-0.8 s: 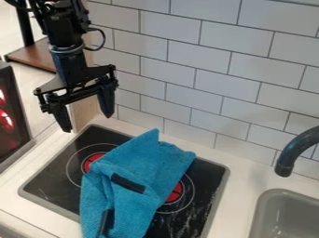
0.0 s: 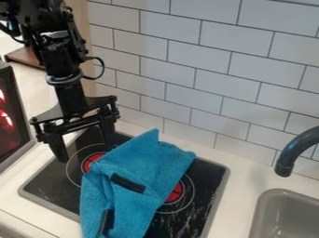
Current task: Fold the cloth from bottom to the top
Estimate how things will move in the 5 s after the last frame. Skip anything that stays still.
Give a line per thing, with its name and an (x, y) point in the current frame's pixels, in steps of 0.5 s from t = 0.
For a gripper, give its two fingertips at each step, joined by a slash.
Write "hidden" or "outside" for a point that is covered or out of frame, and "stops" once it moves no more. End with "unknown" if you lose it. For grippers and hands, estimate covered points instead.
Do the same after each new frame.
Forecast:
blue cloth: (131, 185) (131, 185) (131, 185) (133, 186) (135, 185) (136, 185) (133, 184) (138, 169) (143, 154) (143, 161) (144, 164)
black robot gripper: (64, 161)/(110, 148) (54, 187)/(104, 174) (57, 212)/(107, 207) (73, 227)/(121, 222) (88, 232)/(120, 228) (100, 234)/(115, 231) (94, 214)/(108, 211) (102, 170)/(115, 166) (121, 133)/(133, 129) (140, 144)/(151, 140) (149, 154)/(160, 150)

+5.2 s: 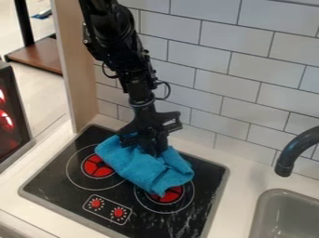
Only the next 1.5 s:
black robot gripper: (152, 157)/(162, 154) (141, 160)/(170, 149) (137, 145)/(172, 131) (127, 126)/(165, 111)

